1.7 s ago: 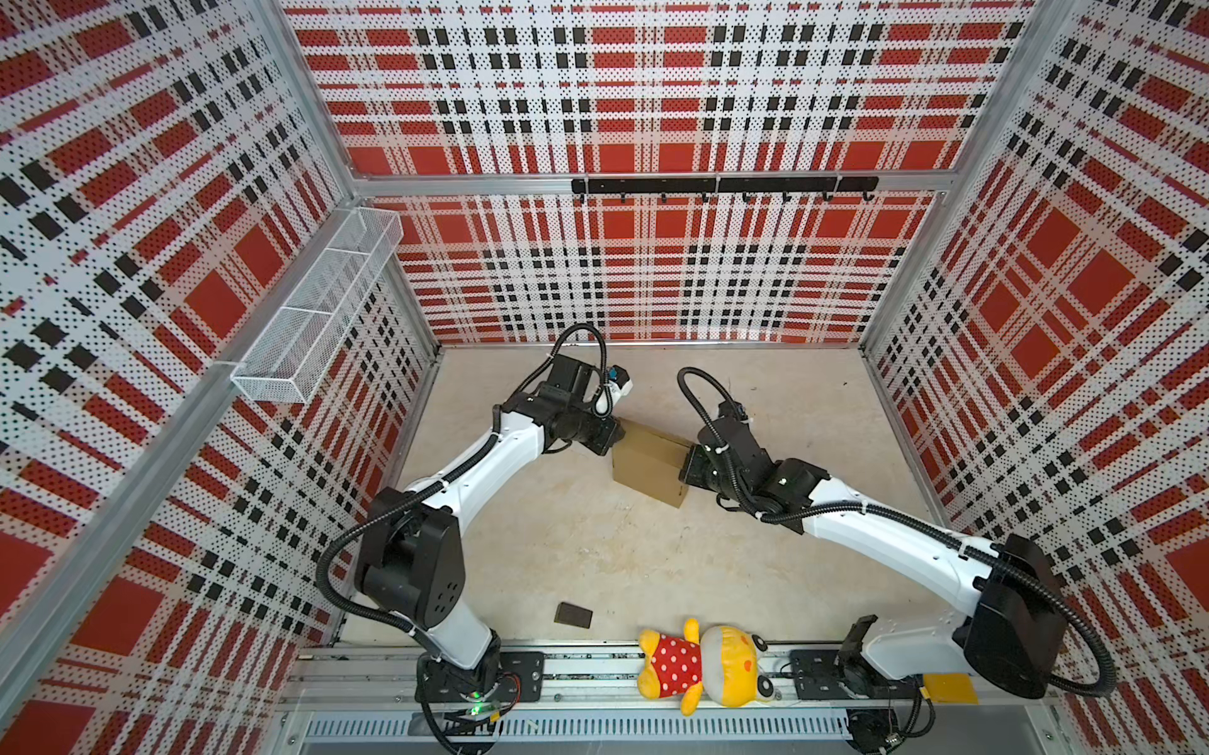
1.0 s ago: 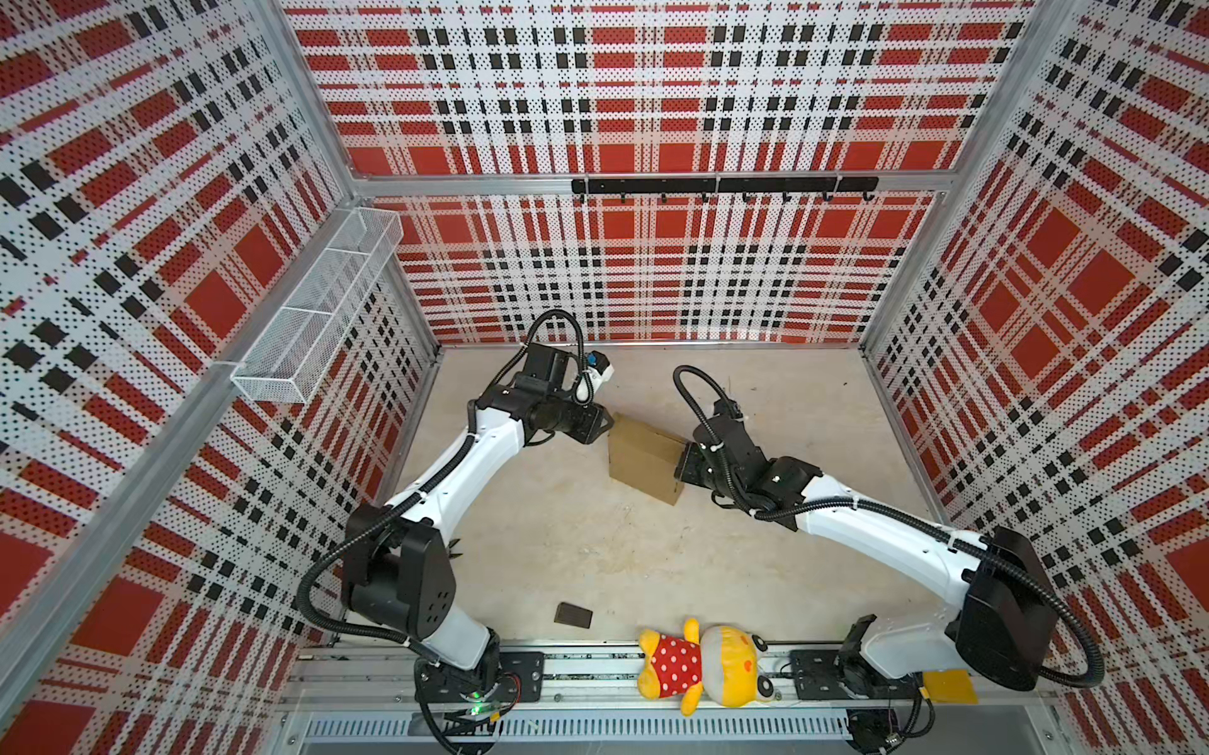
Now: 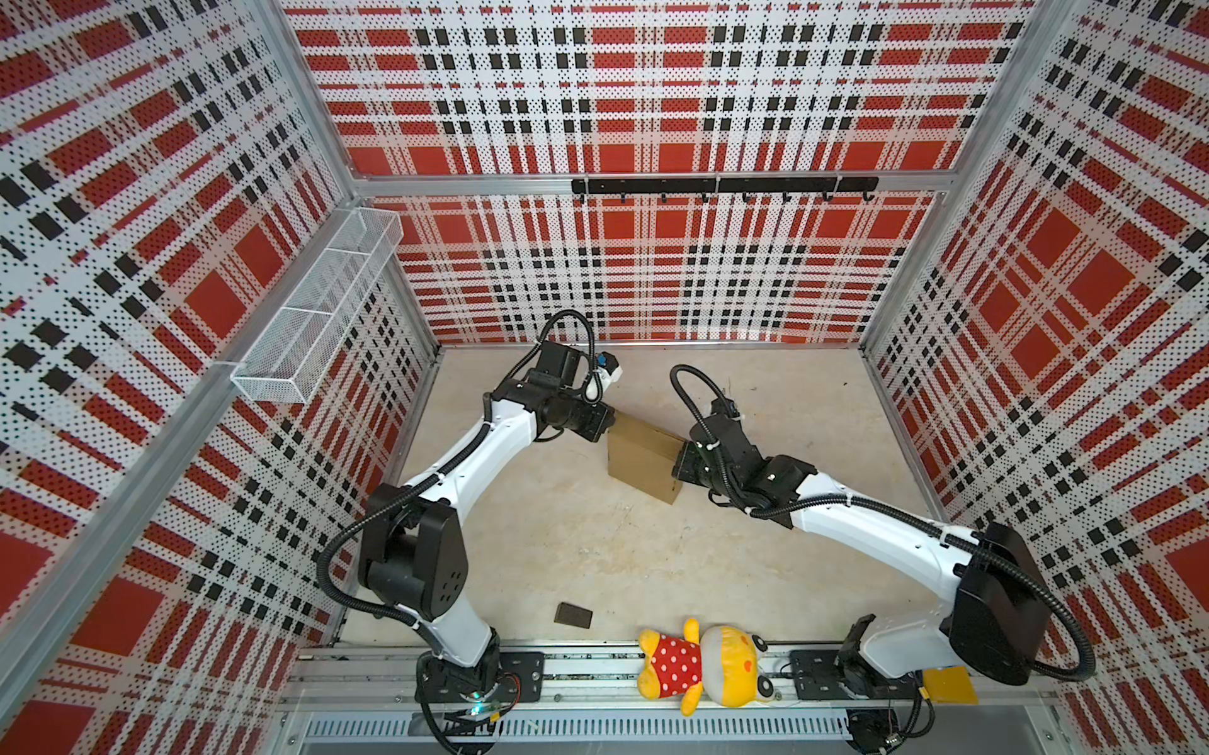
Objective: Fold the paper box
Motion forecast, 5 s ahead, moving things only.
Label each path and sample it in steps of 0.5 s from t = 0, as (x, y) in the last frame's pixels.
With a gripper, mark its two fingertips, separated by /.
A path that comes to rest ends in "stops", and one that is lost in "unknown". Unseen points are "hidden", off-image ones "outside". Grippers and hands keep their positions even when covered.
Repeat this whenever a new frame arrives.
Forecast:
robot's right gripper: (680, 455)/(680, 455) (680, 456)/(680, 456) (681, 471)/(698, 475) (685, 435)/(711, 437) (660, 438)/(683, 434) (661, 434)/(673, 432) (660, 441)/(668, 439) (656, 437)/(664, 435) (655, 438)/(663, 436) (655, 442)/(662, 440) (664, 446)/(670, 445)

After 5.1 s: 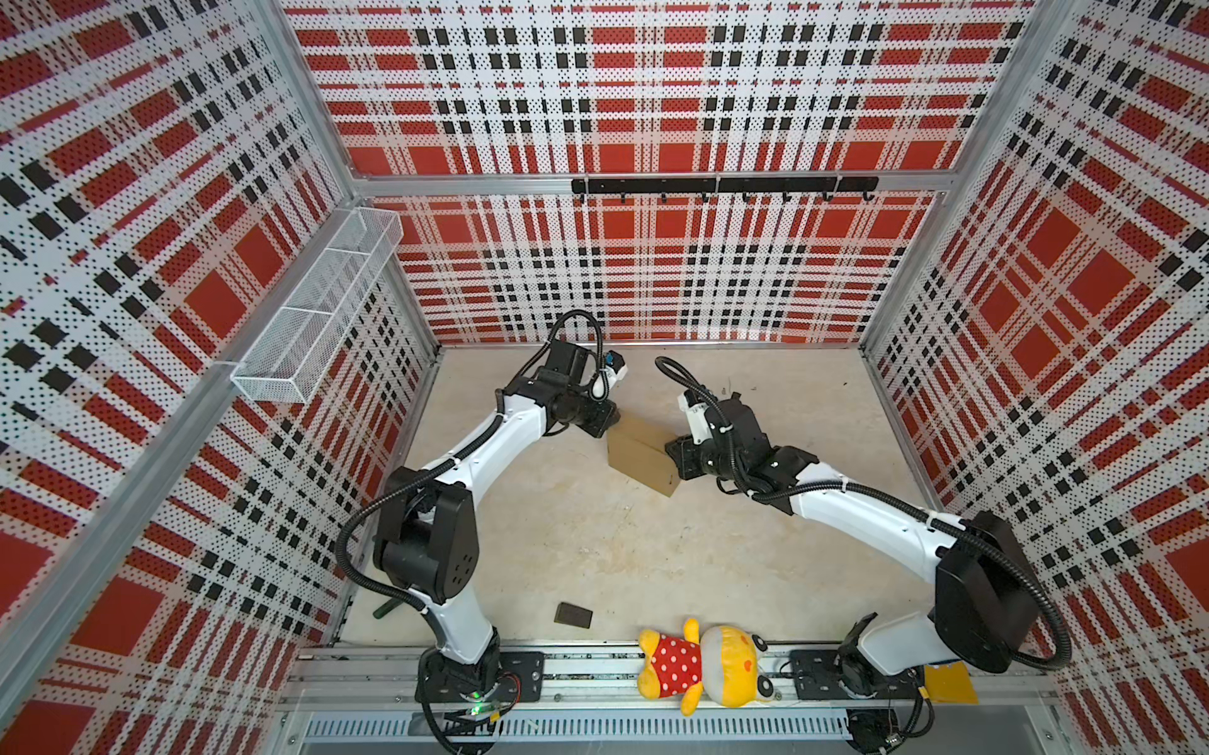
robot's left gripper: (608, 414)/(617, 419) (609, 414)/(617, 419) (608, 412)/(617, 418) (586, 403)/(604, 413) (525, 419)/(553, 428) (507, 417)/(540, 423) (503, 416)/(537, 422) (498, 417)/(533, 423) (493, 416)/(533, 424) (487, 413)/(530, 422) (495, 424)/(537, 431)
robot's right gripper: (667, 447)/(672, 445) (668, 447)/(672, 445) (669, 442)/(674, 440) (664, 427)/(686, 411) (646, 437)/(672, 409) (634, 447)/(650, 422) (638, 441)/(646, 423) (652, 462)/(650, 440) (662, 488)/(657, 456) (665, 499)/(664, 455) (710, 467)/(738, 430)

